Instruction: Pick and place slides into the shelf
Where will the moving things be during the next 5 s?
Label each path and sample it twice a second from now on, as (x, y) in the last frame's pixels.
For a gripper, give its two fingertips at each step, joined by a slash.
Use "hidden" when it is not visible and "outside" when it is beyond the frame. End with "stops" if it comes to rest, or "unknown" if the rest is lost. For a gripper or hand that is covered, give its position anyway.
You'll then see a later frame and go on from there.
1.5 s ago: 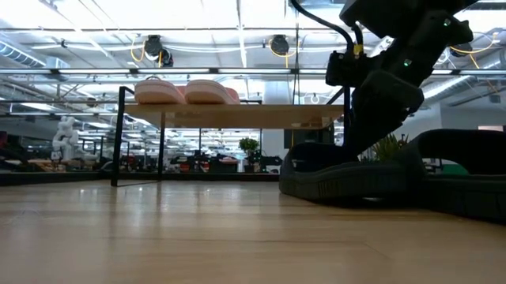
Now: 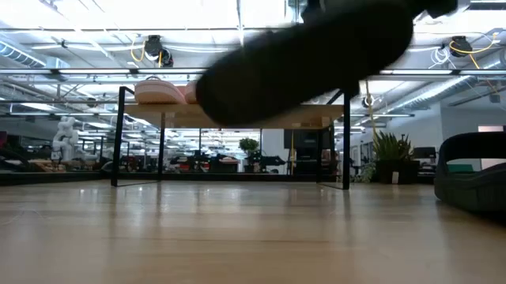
black slide sandal: (304, 63) (290, 45) (275, 27) (265, 16) (262, 17) (264, 12) (267, 5) stops
robot's left gripper: outside outside outside outside outside outside (219, 1)/outside outside outside (242, 0)/outside (245, 3)/outside
robot's right gripper: (287, 86)/(287, 86) outside outside (280, 26)/(280, 26) (281, 21)/(282, 21) (282, 17)/(282, 17) (289, 5)/(290, 6) outside stops

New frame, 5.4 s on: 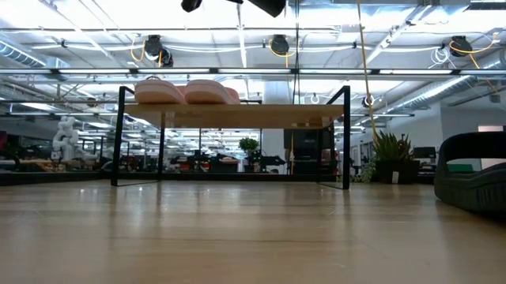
black slide sandal: (268, 2) (269, 2) (270, 2) (271, 2) (271, 2) (271, 1) (275, 1) (270, 2) (274, 1) (270, 2) (270, 42)
robot's left gripper: (243, 5)/outside outside (254, 4)/outside outside outside outside outside outside outside outside (273, 37)/(275, 33)

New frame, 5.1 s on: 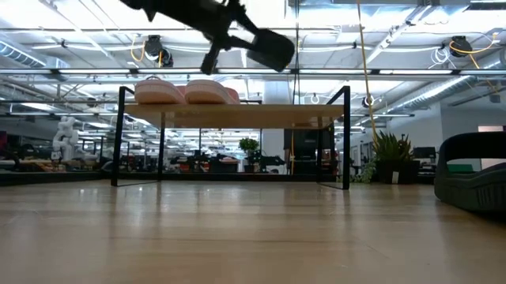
black slide sandal: (270, 50) (263, 29) (261, 23) (260, 21) (272, 17) (293, 12) (294, 9) (295, 6) stops
robot's left gripper: (269, 45)/(271, 41) (252, 24)/(254, 19) outside outside outside outside outside outside outside stops

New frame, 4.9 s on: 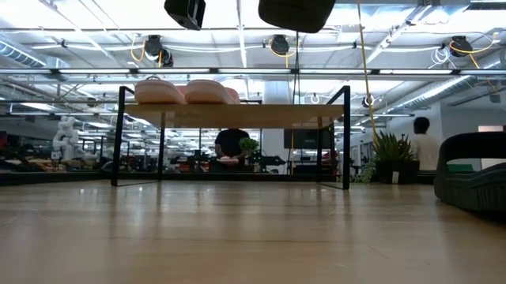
black slide sandal: (296, 6) (299, 2) (303, 1) (307, 1) (307, 2) (304, 0) (307, 0) (309, 1) (310, 1) (304, 3) (280, 12)
robot's right gripper: outside outside outside (320, 3)/(316, 25) outside/(317, 10) outside/(319, 11) outside/(316, 9) outside/(310, 15) (310, 4)/(309, 9) (305, 11)/(305, 16) (286, 29)/(286, 33)

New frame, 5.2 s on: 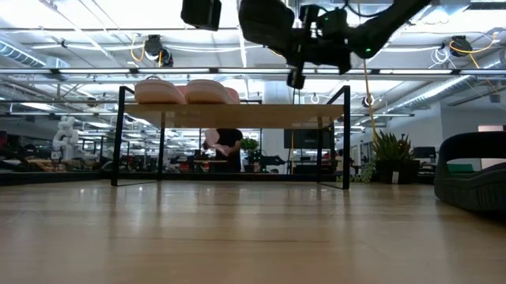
black slide sandal: (267, 22) (272, 45) (267, 66) (264, 79) (264, 86) (263, 90) stops
robot's right gripper: (273, 39)/(272, 42) (275, 56)/(274, 59) (272, 72)/(272, 75) (268, 85)/(268, 88) (269, 92)/(269, 95) (271, 102)/(271, 104) (271, 104)/(271, 106) (271, 102)/(272, 109) (271, 100)/(271, 111) (270, 103)/(271, 115) (272, 106)/(273, 118)

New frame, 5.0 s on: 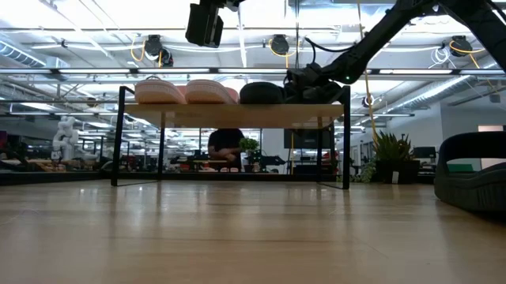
robot's right gripper: (272, 106)/(273, 118) (274, 107)/(276, 118) (278, 88)/(279, 99) outside outside outside outside (499, 138)/(492, 163) (494, 136)/(487, 161) (495, 145)/(490, 169) outside/(503, 168)

